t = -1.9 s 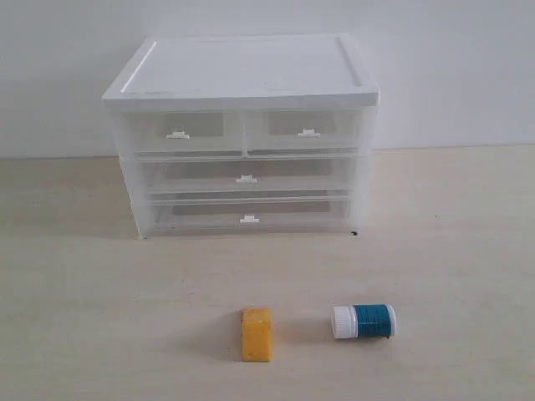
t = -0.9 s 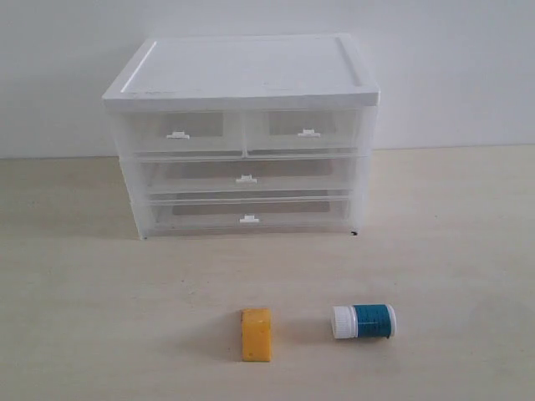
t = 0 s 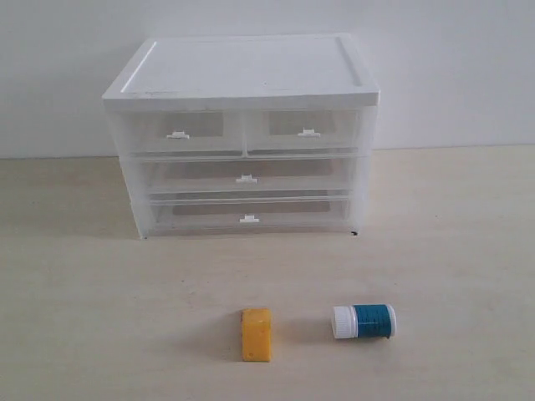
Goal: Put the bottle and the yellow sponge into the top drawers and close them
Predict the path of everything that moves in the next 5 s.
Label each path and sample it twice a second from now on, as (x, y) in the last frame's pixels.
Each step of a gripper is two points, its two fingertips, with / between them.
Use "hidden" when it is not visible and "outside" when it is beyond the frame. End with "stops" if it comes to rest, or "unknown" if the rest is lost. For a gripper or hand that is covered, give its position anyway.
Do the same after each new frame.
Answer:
robot's left gripper: outside (76, 130)/(80, 130) (166, 143)/(168, 143) (142, 120)/(145, 120) stops

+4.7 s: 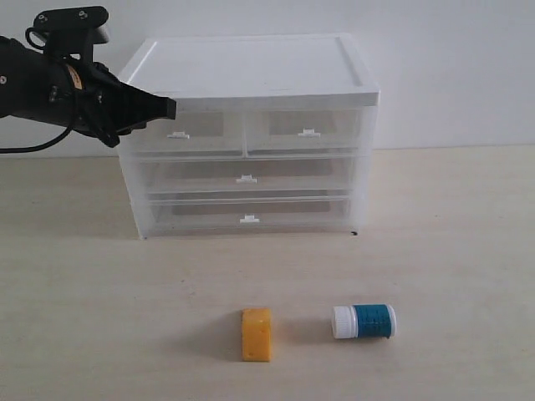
robot's right gripper: outside outside (371, 34)/(374, 13) (354, 84)/(361, 76) (332, 119)/(341, 120) (357, 12)/(367, 15) outside (348, 31)/outside (345, 106)/(349, 72) (340, 122)/(342, 101) (341, 127)/(347, 106)

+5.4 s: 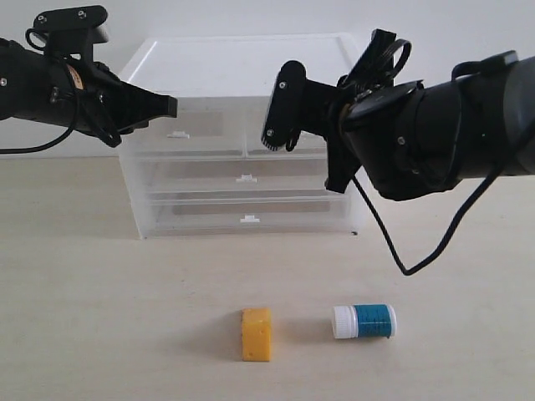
robot's right gripper: (339, 122)/(345, 100) (313, 141)/(317, 116) (285, 146)/(291, 120) (337, 73)/(347, 42) (373, 32)/outside (338, 81)/(343, 52) (333, 99)/(337, 76) (310, 128)/(313, 108) (326, 135)/(332, 117) (316, 147)/(320, 129) (309, 148)/(312, 131)

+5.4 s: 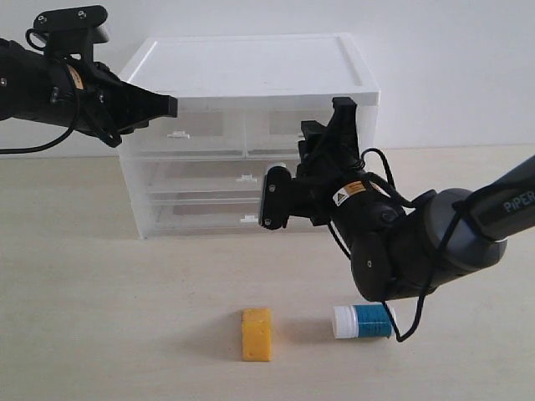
robot's right gripper: (303, 143)/(306, 125) (307, 147)/(309, 129) (311, 146)/(313, 128) (312, 142)/(314, 126) (309, 139)/(312, 123) (305, 127)/(305, 127) (304, 129)/(304, 129) (319, 132)/(319, 132) (315, 143)/(316, 130) (330, 142)/(333, 121) (322, 160)/(322, 140)

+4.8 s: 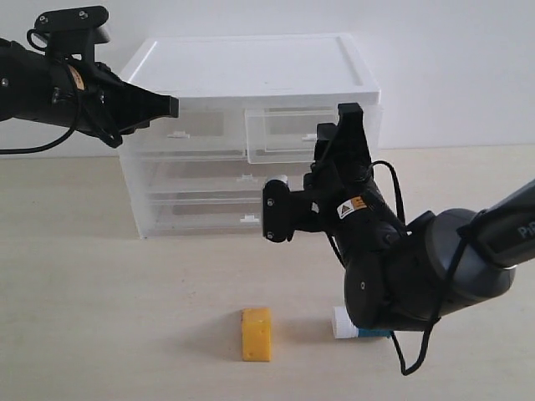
small clear plastic drawer: (310, 129) (309, 128) (308, 126) (307, 124) (306, 124) (306, 124) (306, 124) (305, 124) (305, 128) (307, 134) (310, 140)
robot's right gripper: (321, 147)/(323, 126) (316, 144)/(318, 124) (314, 139)/(315, 119) (321, 134)/(322, 114) (318, 135)/(320, 115) (318, 131)/(318, 130) (317, 130)/(317, 129) (314, 130)/(314, 130) (315, 139)/(315, 138) (313, 144)/(313, 143) (319, 154)/(318, 154)

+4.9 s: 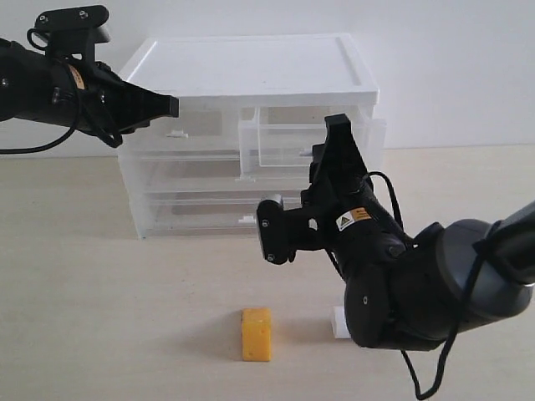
small clear plastic drawer: (309, 139) (310, 144) (310, 148) (309, 151) (311, 152) (314, 155) stops
robot's right gripper: (319, 151)/(319, 151) (319, 161)/(319, 161) (319, 167)/(319, 166) (317, 173)/(317, 173) (320, 177)/(320, 168) (337, 189)/(344, 165) (329, 215)/(346, 193) (353, 302)/(378, 287) (340, 274)/(367, 254) (336, 241)/(369, 225) (330, 241)/(362, 224)

